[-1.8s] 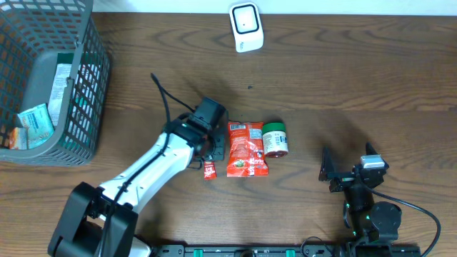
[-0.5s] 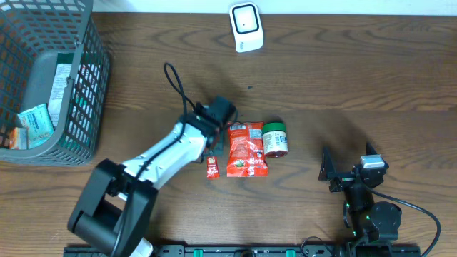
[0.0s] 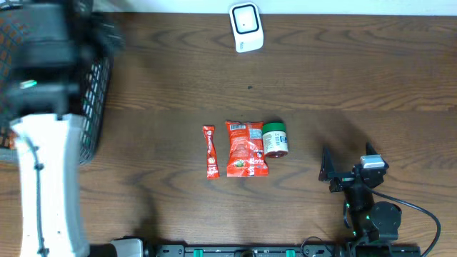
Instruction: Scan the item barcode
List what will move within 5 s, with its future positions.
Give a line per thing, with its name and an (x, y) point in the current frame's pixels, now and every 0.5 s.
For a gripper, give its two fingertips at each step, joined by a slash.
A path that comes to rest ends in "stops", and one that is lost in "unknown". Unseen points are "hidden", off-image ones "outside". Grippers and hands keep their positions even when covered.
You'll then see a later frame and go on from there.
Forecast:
robot's left gripper: (71, 42)/(104, 26) (1, 107)/(32, 79) (27, 98)/(59, 80) (45, 102)/(76, 88) (51, 103)/(81, 91) (61, 106)/(75, 100) (57, 104)/(84, 94) (53, 102)/(83, 93) (49, 100)/(80, 92) (50, 105)/(81, 96) (68, 106)/(79, 103)

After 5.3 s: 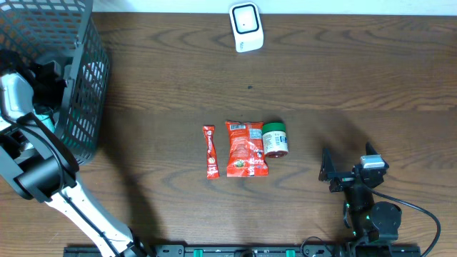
red stick sachet: (211, 152) (211, 152) (211, 152) (211, 152) (211, 152) (212, 152) (217, 151) (221, 151) stops
green 3M gloves package: (73, 92) (16, 59) (49, 74) (154, 121) (176, 139) (181, 140) (189, 138) (193, 137) stops
robot's left gripper: (74, 101)/(75, 101) outside (22, 80)/(24, 79) (148, 124)/(149, 123) (167, 136)/(168, 135) (174, 141)/(175, 140) (178, 138)/(181, 137) (172, 135)/(181, 132) (38, 45)/(67, 26) (1, 102)/(36, 83) (32, 127)/(64, 114)

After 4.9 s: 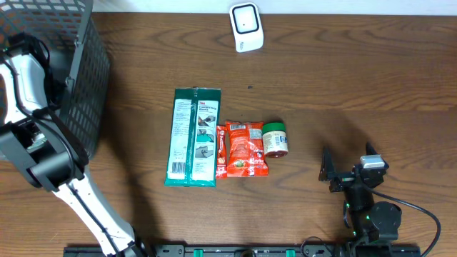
light teal wipes packet: hidden hidden (42, 126) (55, 120) (57, 118) (57, 118) (27, 96) (40, 112) (54, 117) stops
robot's left gripper: (32, 123)/(64, 110) (34, 130)/(59, 117) (44, 127)/(61, 116) (62, 110)/(80, 95) (65, 112)/(84, 103) (63, 114)/(67, 111) (24, 81)/(26, 80) (66, 58)/(67, 57) (18, 68)/(45, 48) (31, 104)/(64, 84) (47, 118)/(79, 105)

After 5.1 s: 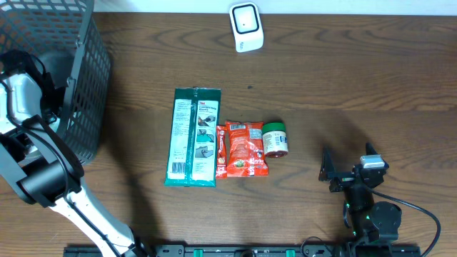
light teal wipes packet: (54, 119) (52, 118) (51, 118) (49, 120) (48, 121) (49, 120) (50, 118) (51, 118) (31, 85) (41, 60) (147, 104)
robot's left gripper: (49, 122)/(81, 109) (49, 121)/(69, 104) (34, 109)/(64, 90) (40, 113)/(74, 106) (46, 116)/(74, 109) (43, 117)/(71, 99) (38, 111)/(71, 100) (51, 116)/(71, 110) (26, 92)/(44, 85) outside/(23, 43) (148, 108)/(167, 105)

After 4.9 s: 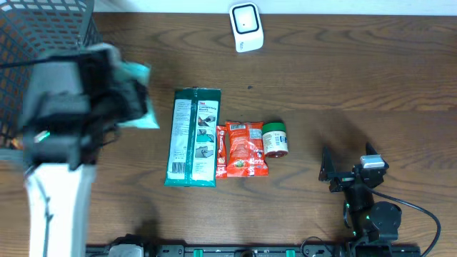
light teal wipes packet: (134, 96) (199, 136) (201, 143) stops
small orange packet: (27, 140) (27, 140) (27, 140) (27, 140) (27, 140) (27, 140) (27, 140) (27, 140) (33, 137) (40, 133) (46, 129)
robot's left gripper: (123, 95)/(144, 91) (190, 131)/(206, 129) (183, 138)/(212, 135) (199, 118)/(204, 118) (206, 136)/(210, 135) (175, 93)/(200, 90) (1, 94)/(30, 68) (8, 136)/(31, 114) (26, 151)/(48, 131) (33, 143)/(51, 125) (38, 124)/(56, 105)

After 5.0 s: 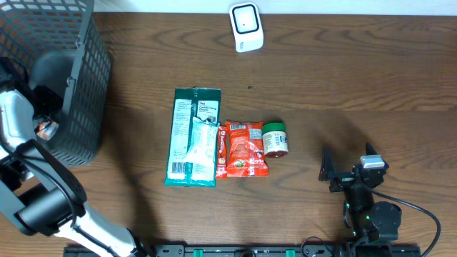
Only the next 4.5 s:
small orange packet: (46, 129) (46, 129) (46, 131) (60, 115) (84, 86) hidden (176, 148) stops
robot's left gripper: (38, 124)/(56, 105) (19, 137)/(36, 112) (34, 142)/(49, 118) (40, 135)/(47, 123) (32, 83)/(45, 70) (149, 124)/(165, 121) (170, 146)/(188, 144) (165, 139)/(191, 135) (150, 127)/(182, 122) (149, 126)/(183, 120)

